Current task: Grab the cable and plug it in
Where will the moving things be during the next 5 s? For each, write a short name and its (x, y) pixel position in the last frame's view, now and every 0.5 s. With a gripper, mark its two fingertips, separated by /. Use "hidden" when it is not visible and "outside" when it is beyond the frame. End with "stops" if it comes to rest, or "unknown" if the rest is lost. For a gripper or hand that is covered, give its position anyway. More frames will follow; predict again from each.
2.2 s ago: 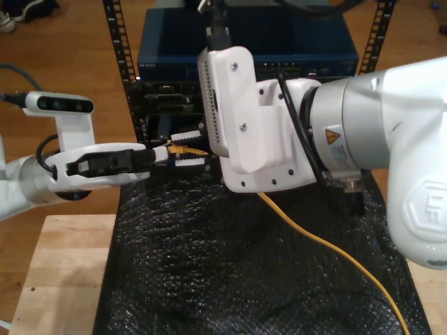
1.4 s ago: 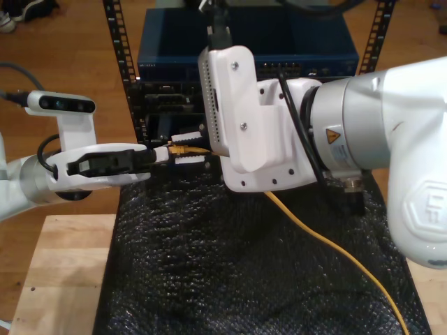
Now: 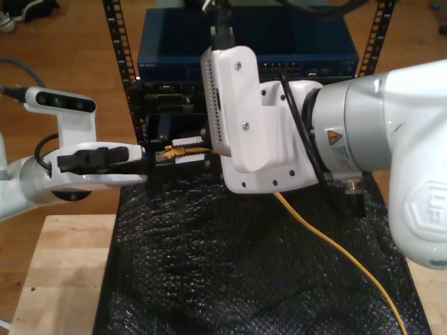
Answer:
yellow ethernet cable: (305, 223) (305, 221) (311, 216) (335, 212) (355, 217) (363, 223) (367, 227) (369, 229) (371, 231) (370, 232) (371, 234)
robot's left gripper: (173, 161)/(140, 158) (176, 162)/(138, 158) (186, 158)/(148, 155) (173, 145)/(151, 149) (145, 179)/(134, 204) (84, 219)/(67, 255) outside outside outside outside outside
robot's right gripper: (181, 161)/(180, 152) (181, 160)/(180, 151) (196, 140)/(196, 132) (242, 124)/(243, 117) (268, 144)/(269, 138) (283, 165)/(283, 159) (284, 172)/(285, 166) (298, 181)/(298, 176) (300, 191)/(301, 186) (299, 193)/(300, 188) (300, 195)/(300, 190)

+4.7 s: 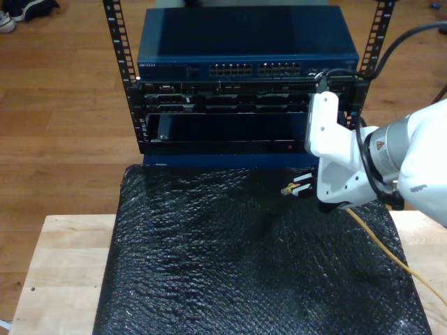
yellow ethernet cable: (370, 233) (371, 235) (371, 234) (376, 224) (372, 224) (375, 221) (380, 218) (382, 214) (370, 208) (364, 203) (364, 201)
robot's right gripper: (299, 194)/(300, 189) (300, 197)/(300, 191) (299, 195)/(300, 190) (312, 188)/(312, 182) (290, 171)/(290, 165) (291, 136)/(291, 130) (307, 119)/(307, 113) (310, 133)/(310, 128) (291, 117)/(291, 112) (265, 110)/(264, 105) (271, 108)/(271, 103)

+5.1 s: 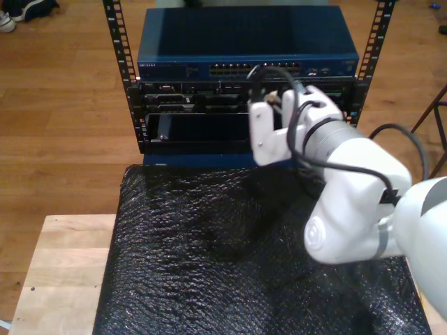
yellow ethernet cable: (365, 201) (365, 194) (367, 191) (369, 186) (369, 184) (369, 184) (366, 183) (361, 181) stops
robot's right gripper: (279, 103)/(279, 98) (283, 94)/(283, 89) (291, 88)/(291, 83) (288, 80)/(288, 75) (300, 77)/(301, 73) (307, 80)/(308, 76) (302, 79)/(303, 75) (294, 77)/(295, 74) (299, 80)/(300, 76) (292, 82)/(292, 79) (292, 86)/(293, 82)

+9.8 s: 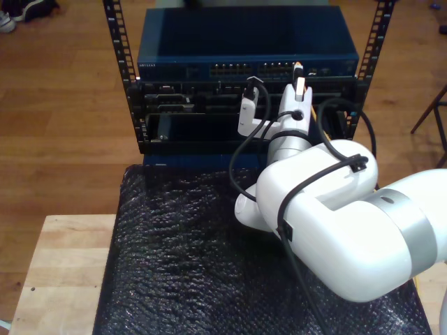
robot's right gripper: (291, 76)/(292, 72) (287, 82)/(289, 75) (293, 84)/(295, 72) (311, 110)/(314, 88) (377, 128)/(381, 95) outside outside outside outside outside outside

